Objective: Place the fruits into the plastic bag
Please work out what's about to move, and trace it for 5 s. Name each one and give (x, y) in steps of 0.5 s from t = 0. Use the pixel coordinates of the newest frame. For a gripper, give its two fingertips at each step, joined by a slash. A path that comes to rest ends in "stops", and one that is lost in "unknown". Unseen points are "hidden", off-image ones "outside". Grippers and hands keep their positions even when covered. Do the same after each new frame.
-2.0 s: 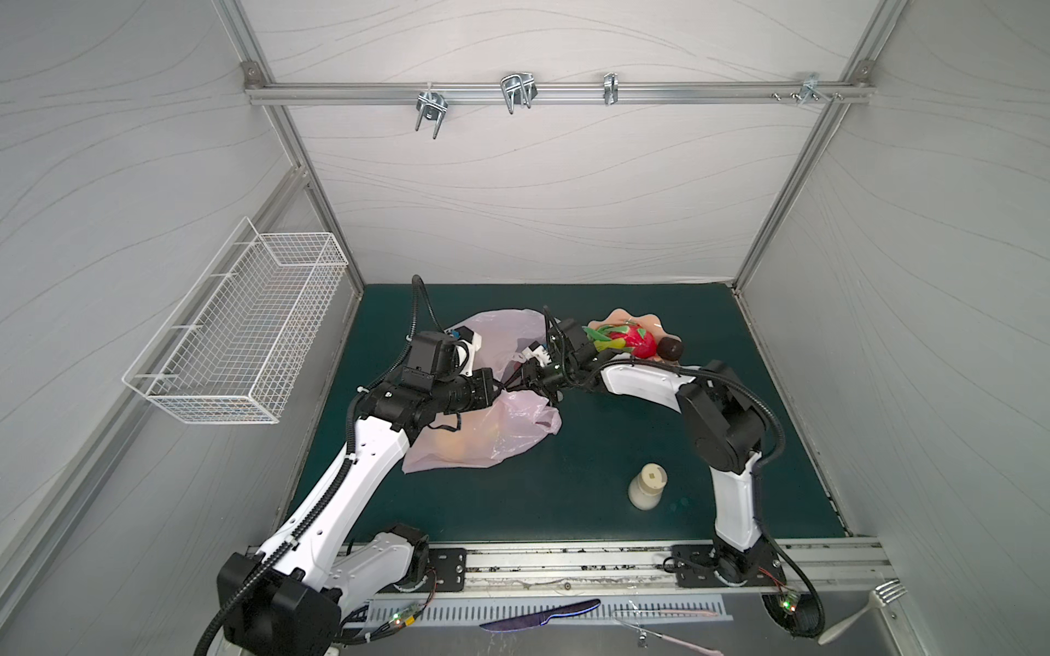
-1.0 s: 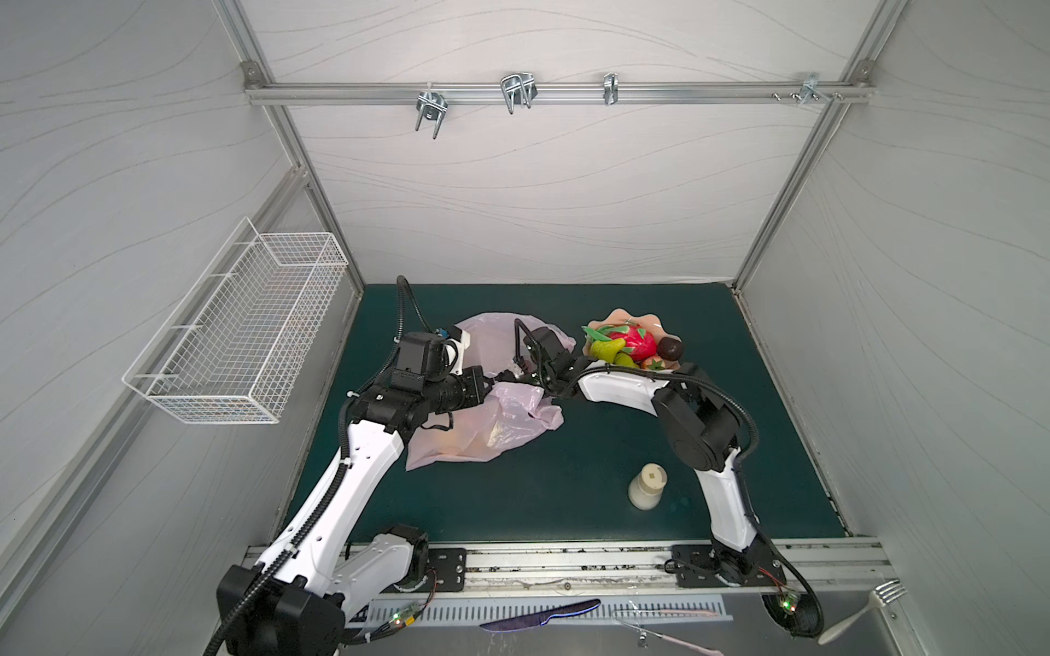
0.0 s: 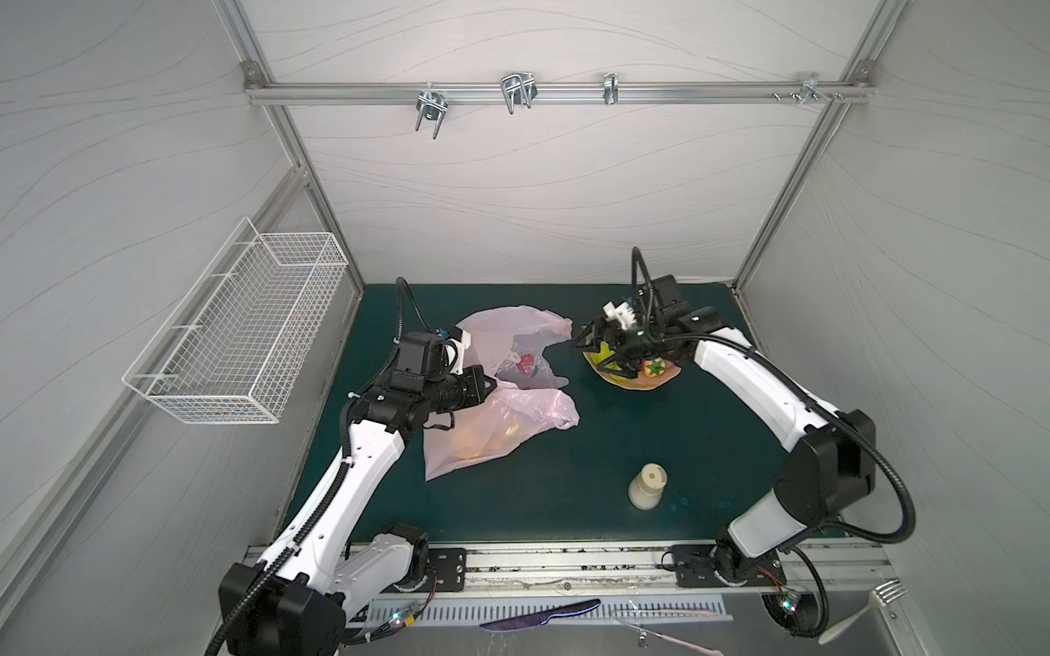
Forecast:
dark brown round fruit: hidden (669, 348) (669, 348) (669, 348) (672, 344) (677, 331) (634, 332) (557, 362) (524, 377) (502, 376) hidden
right gripper: (573, 341)/(591, 367) (655, 330)/(663, 354) (666, 333)/(674, 356) (663, 338)/(670, 358) (666, 337)/(670, 355) (671, 323)/(674, 339) (627, 325)/(632, 341) (549, 354)/(556, 372) (515, 370)/(525, 387) (486, 373)/(496, 390) (484, 376)/(498, 394)

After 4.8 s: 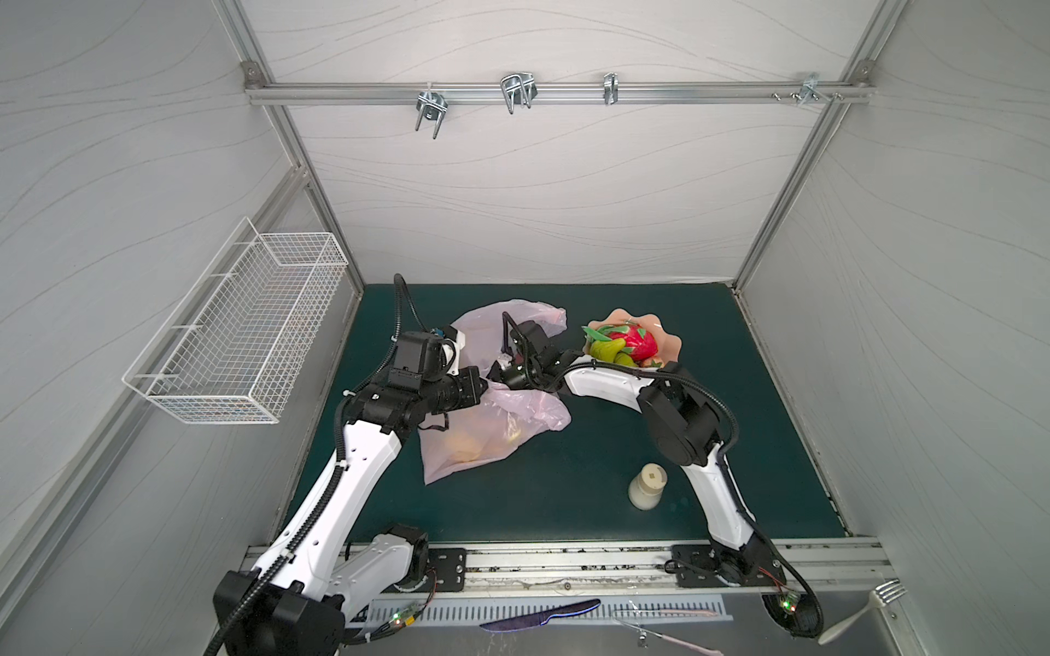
small strawberry: (653, 367) hidden (653, 367) (653, 367) (653, 367) (653, 367) (653, 367) (653, 366) (658, 352) (644, 335) (600, 348)
right gripper: (477, 377)/(487, 395) (493, 374)/(514, 391) (545, 349)/(567, 377) (628, 328)/(637, 354) (641, 341)/(646, 364) (639, 354)/(649, 371) (638, 358)/(654, 370) (643, 360)/(657, 368) (651, 347)/(662, 354) (640, 329)/(648, 340) (597, 340)/(605, 354)

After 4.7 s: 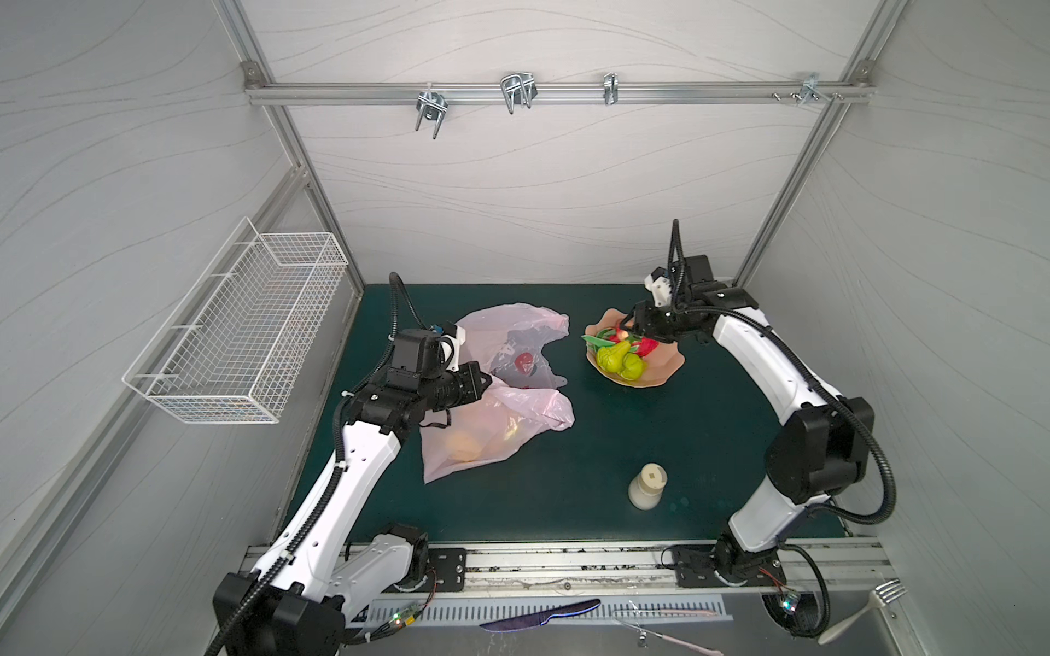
small strawberry: (623, 336) (585, 356) (546, 376) (514, 372) hidden hidden hidden hidden hidden hidden hidden
right gripper: (620, 328)/(628, 341) (581, 347)/(590, 362) (543, 367)/(551, 383) (509, 364)/(517, 380) (483, 369)/(490, 382) (479, 368)/(489, 387) (501, 366)/(517, 387) (529, 364)/(551, 386) (596, 344)/(608, 367) (600, 349)/(619, 362) (590, 356)/(619, 362)

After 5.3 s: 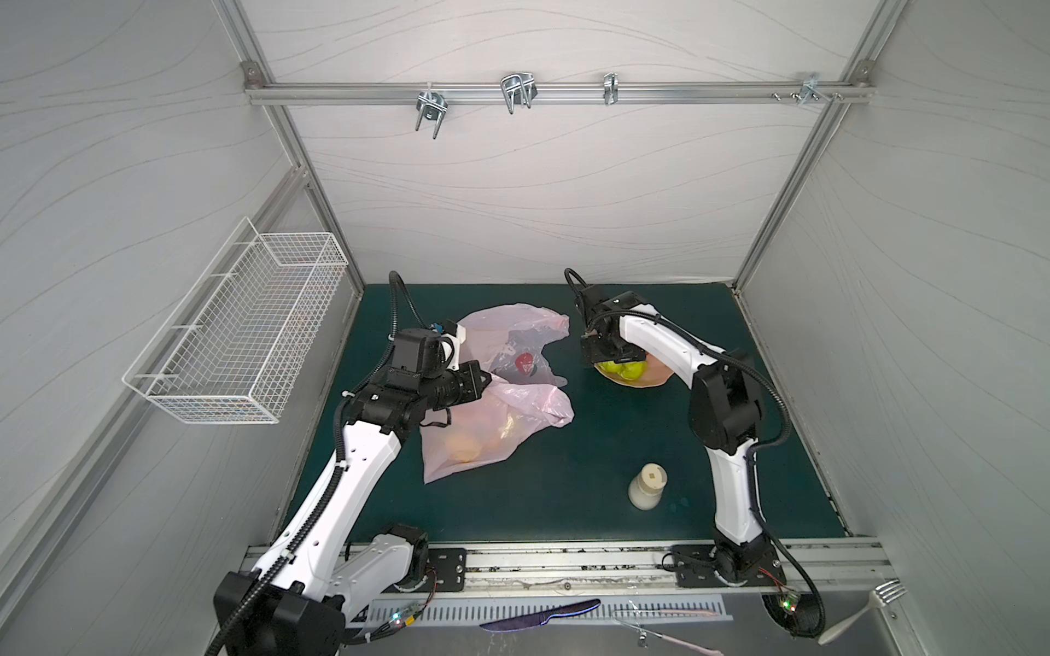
yellow-green pear: (612, 356) (612, 358) (611, 353) hidden (614, 326) (546, 356) (536, 374) (507, 364) hidden hidden hidden
right gripper: (591, 359)/(622, 362) (596, 361)/(622, 362) (597, 358)/(622, 360) (608, 339)/(631, 342) (605, 323)/(615, 341) (538, 349)/(555, 366) (532, 366)/(543, 385) (499, 362)/(510, 377) (481, 361)/(491, 377) (486, 364)/(501, 379) (491, 367)/(512, 381)

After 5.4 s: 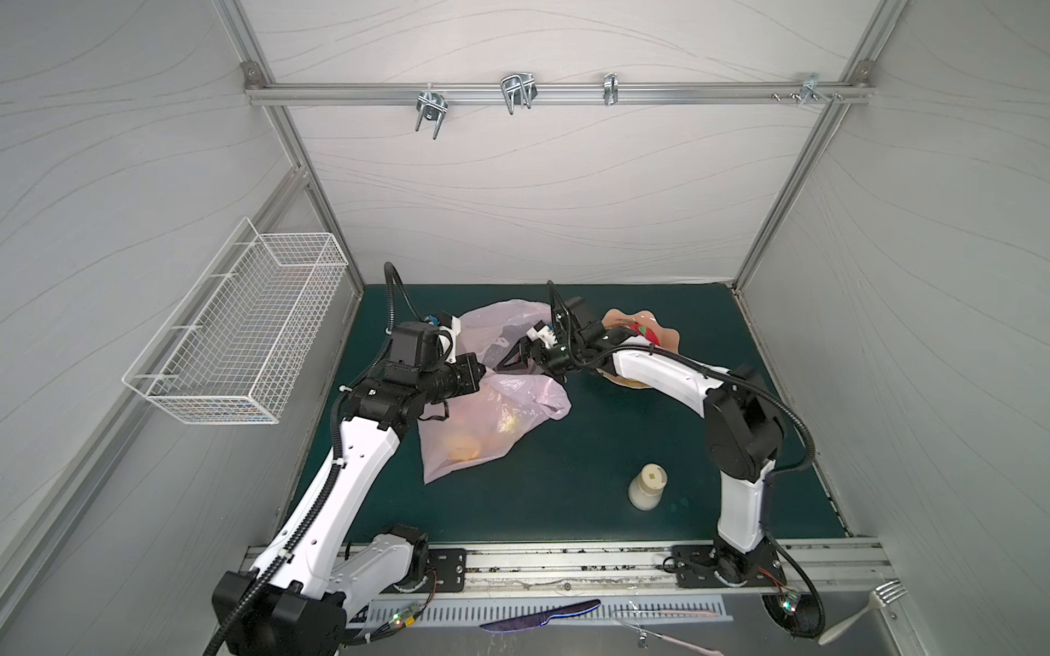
yellow-green pear: hidden (635, 367) (635, 367) (635, 367) (635, 367) (638, 367) (642, 359) (641, 346) (606, 342) (575, 351) (547, 362)
right gripper: (495, 369)/(520, 382) (577, 355)/(598, 373) (610, 357)/(632, 370) (620, 363)/(646, 369) (620, 365)/(646, 369) (624, 366)/(649, 369) (631, 357)/(653, 362) (633, 340)/(649, 352) (601, 331)/(616, 348) (571, 341)/(584, 359) (542, 353)/(554, 371)

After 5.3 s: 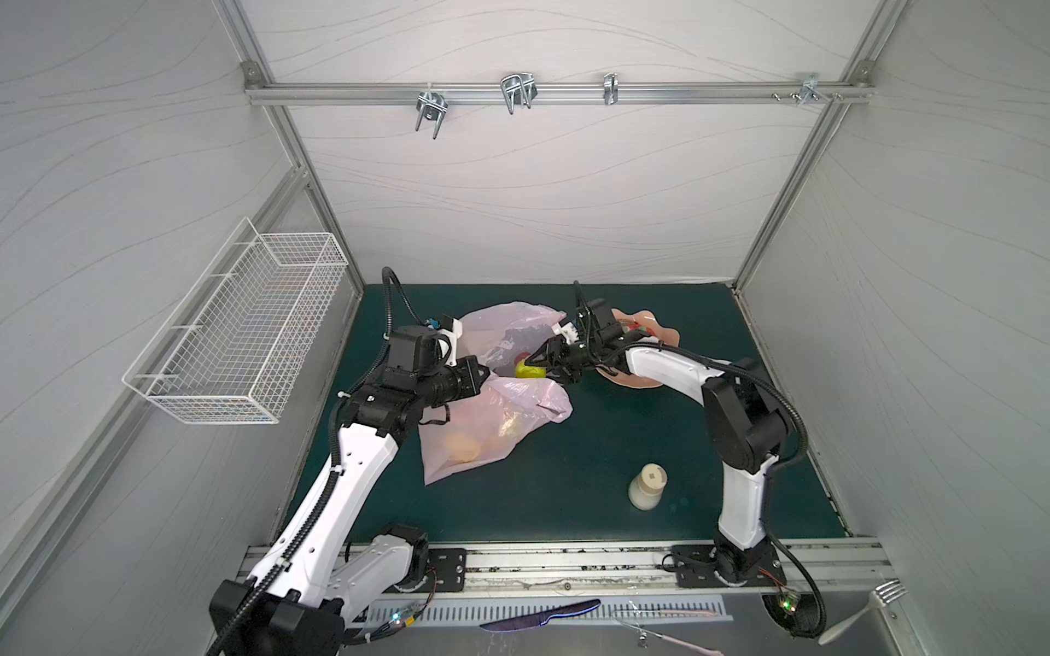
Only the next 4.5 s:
right gripper: (525, 361)/(536, 379) (491, 364)/(502, 380) (479, 366)/(489, 383) (480, 364)/(493, 382) (484, 363)/(500, 381) (519, 365)/(546, 386) (574, 353)/(596, 374) (617, 343)/(634, 359) (628, 344)/(650, 358) (625, 336)/(650, 348)

